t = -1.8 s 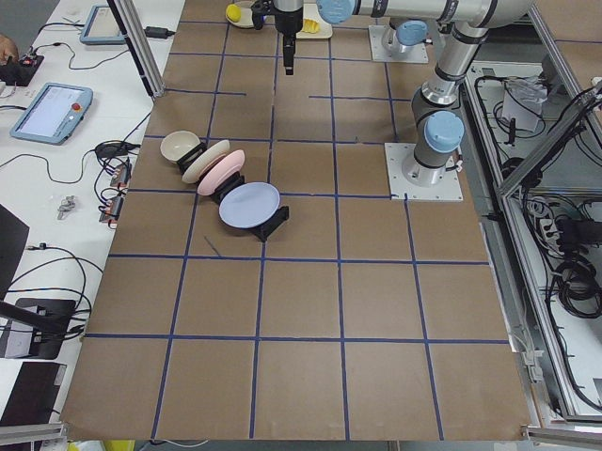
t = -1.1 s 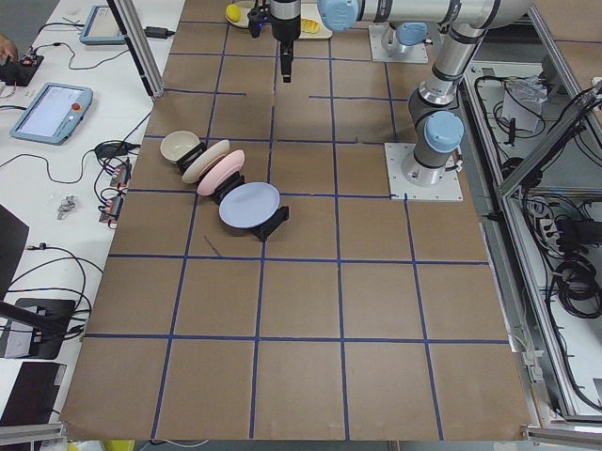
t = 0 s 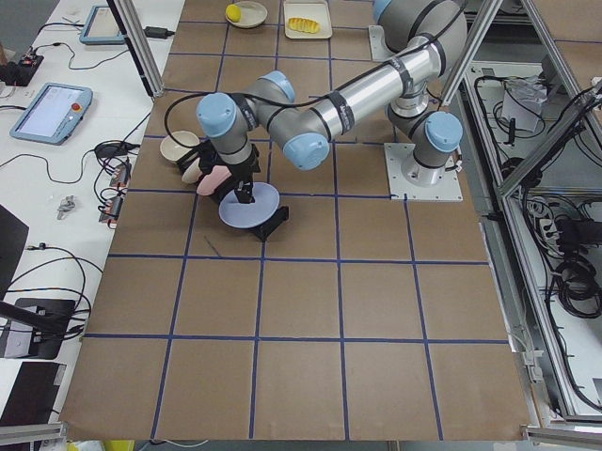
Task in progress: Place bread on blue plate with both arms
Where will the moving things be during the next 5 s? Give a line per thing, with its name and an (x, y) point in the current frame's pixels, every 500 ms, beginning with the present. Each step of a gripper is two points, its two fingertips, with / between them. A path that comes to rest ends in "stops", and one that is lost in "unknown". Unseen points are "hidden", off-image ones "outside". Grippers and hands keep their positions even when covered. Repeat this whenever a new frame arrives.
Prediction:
blue plate: (249, 205) (249, 205) (249, 205) (254, 200) (263, 189) (272, 178) (293, 147) (299, 120) (291, 103) (283, 86) (271, 87)
yellow bread roll: (304, 25) (304, 25) (304, 25) (304, 25) (304, 25) (304, 25) (304, 25) hidden hidden hidden (288, 6)
robot's left gripper: (252, 201)/(257, 173) (234, 235)/(240, 207) (238, 237)/(242, 212) (245, 230)/(247, 217) (243, 222)/(243, 220) (256, 203)/(257, 201) (291, 166)/(291, 164) (294, 127)/(294, 125) (283, 109)/(284, 107) (275, 100)/(275, 99) (268, 99)/(268, 98)
robot's right gripper: outside outside (297, 6)/outside (299, 18)/(302, 7) (296, 27)/(299, 16) (300, 32)/(303, 22) (300, 31)/(302, 25) (298, 18)/(299, 16) outside outside (285, 12)/(284, 10)

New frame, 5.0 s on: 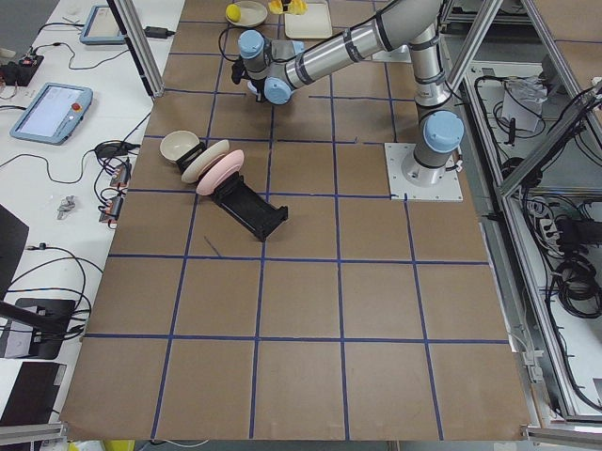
yellow bread roll: (288, 6) hidden hidden (267, 76) (267, 79) (267, 83) (268, 89) stops
robot's left gripper: (267, 99)/(267, 98) (253, 108)/(256, 93) (261, 114)/(261, 93) (277, 93)/(278, 73) (287, 77)/(288, 57) stops
robot's right gripper: (285, 13)/(284, 11) (282, 31)/(281, 29) (276, 58)/(275, 56) (266, 76)/(265, 75) (266, 84)/(265, 82) (265, 88)/(264, 86) (267, 91)/(261, 80) (267, 79)/(259, 66) (251, 39)/(247, 28) (255, 2)/outside outside

